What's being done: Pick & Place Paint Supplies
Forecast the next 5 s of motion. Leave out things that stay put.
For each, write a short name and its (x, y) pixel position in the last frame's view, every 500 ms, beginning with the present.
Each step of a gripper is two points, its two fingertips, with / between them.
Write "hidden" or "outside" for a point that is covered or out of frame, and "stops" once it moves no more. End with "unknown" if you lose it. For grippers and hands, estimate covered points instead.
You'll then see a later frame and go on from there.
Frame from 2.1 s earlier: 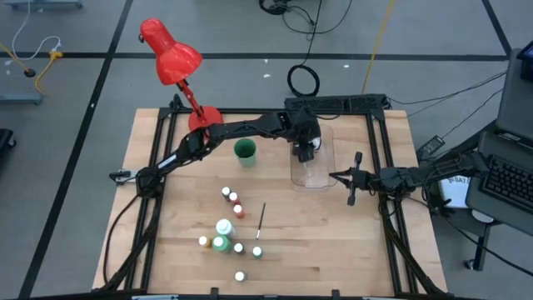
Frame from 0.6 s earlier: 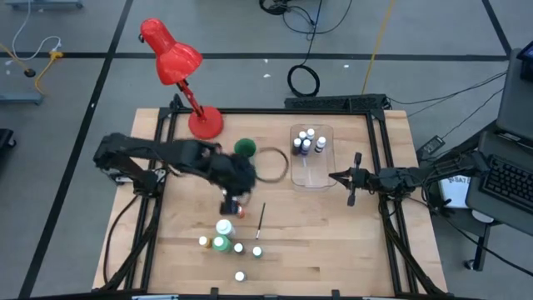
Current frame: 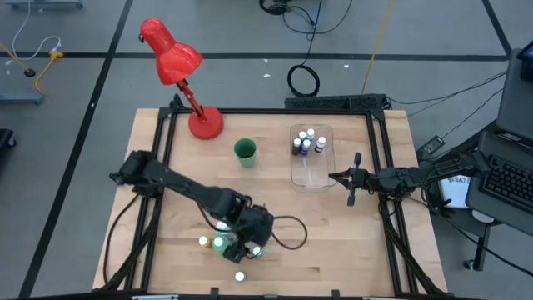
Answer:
small teal paint bottle: (257, 253) (257, 253) (257, 253) (260, 248) (306, 172) (312, 161) hidden hidden hidden (300, 150) (300, 150)
robot's left gripper: (260, 237)/(251, 252) (264, 245)/(251, 264) (263, 246)/(255, 259) (262, 250)/(259, 255) (303, 167)/(303, 174) (312, 154)/(312, 159) (305, 150)/(305, 155) (300, 146)/(301, 151) (297, 139)/(300, 152) (254, 153)/(254, 167) (241, 174)/(239, 187)

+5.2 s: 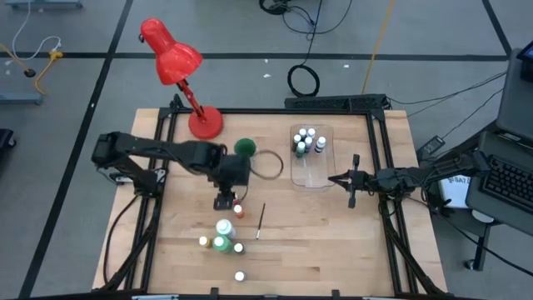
small yellow paint bottle: (206, 242) (206, 242) (206, 242) (206, 242) (206, 242) (206, 242) (206, 242) (205, 242) (205, 242) (205, 236) (214, 206)
robot's left gripper: (236, 185)/(235, 198) (245, 197)/(240, 216) (245, 204)/(240, 220) (250, 201)/(244, 217) (226, 200)/(222, 218) (209, 222)/(207, 241) (207, 231)/(205, 248) (206, 231)/(205, 248) (206, 237)/(205, 248) (203, 239)/(202, 245) (211, 200)/(210, 206)

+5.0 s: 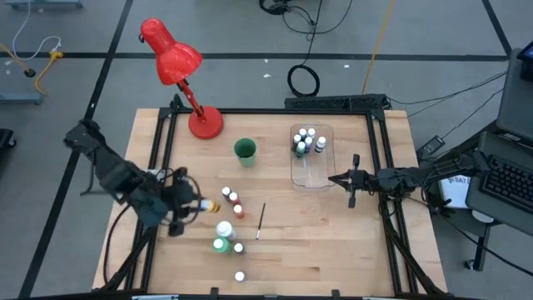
small yellow paint bottle: (210, 206) (270, 189) (313, 157) (314, 150) (312, 147) stops
robot's left gripper: (207, 202)/(207, 208) (274, 182)/(274, 188) (315, 153)/(315, 158) (312, 144)/(314, 148) (311, 143)/(312, 147) (313, 136)/(317, 148) (267, 155)/(267, 168) (230, 174)/(230, 186) (224, 181)/(221, 197) stops

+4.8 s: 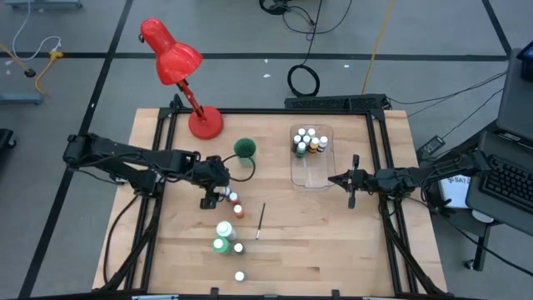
small black paint bottle: (227, 194) (227, 194) (227, 194) (240, 189) (272, 177) (304, 165) (316, 157) (315, 153) stops
robot's left gripper: (227, 181)/(225, 196) (229, 182)/(227, 196) (229, 182)/(227, 196) (226, 186)/(225, 191) (246, 154)/(247, 160) (311, 155)/(311, 160) (314, 147)/(315, 151) (313, 145)/(314, 153) (306, 141)/(308, 152) (239, 165)/(238, 172) (232, 185)/(232, 185)

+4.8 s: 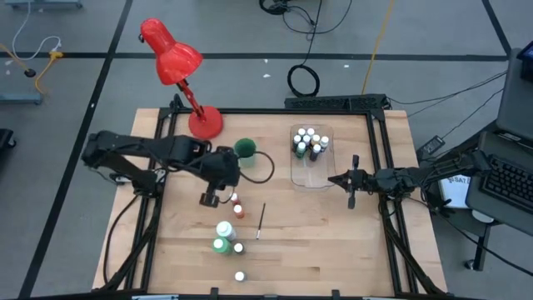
small red paint bottle: (235, 200) (235, 200) (235, 200) (235, 200) (234, 200) (251, 192) (292, 173) (310, 162) (310, 155) stops
robot's left gripper: (231, 183)/(231, 184) (238, 188)/(237, 193) (239, 187)/(236, 202) (235, 189)/(231, 204) (237, 191)/(234, 201) (236, 188)/(235, 193) (279, 167)/(279, 173) (309, 153)/(309, 157) (309, 147)/(310, 152) (298, 136)/(300, 153) (247, 152)/(248, 169)

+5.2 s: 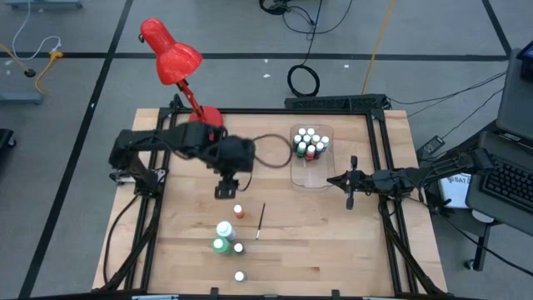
small orange paint bottle: (239, 212) (239, 212) (239, 212) (239, 212) (239, 212) (240, 209) (256, 195) (294, 171) (304, 163) (305, 159) (306, 158)
robot's left gripper: (239, 166)/(238, 182) (237, 192)/(233, 212) (240, 195)/(238, 214) (239, 194)/(239, 213) (240, 197)/(239, 216) (239, 198)/(238, 211) (248, 192)/(248, 197) (289, 160)/(289, 166) (304, 155)/(304, 160) (301, 152)/(302, 157) (301, 146)/(304, 160)

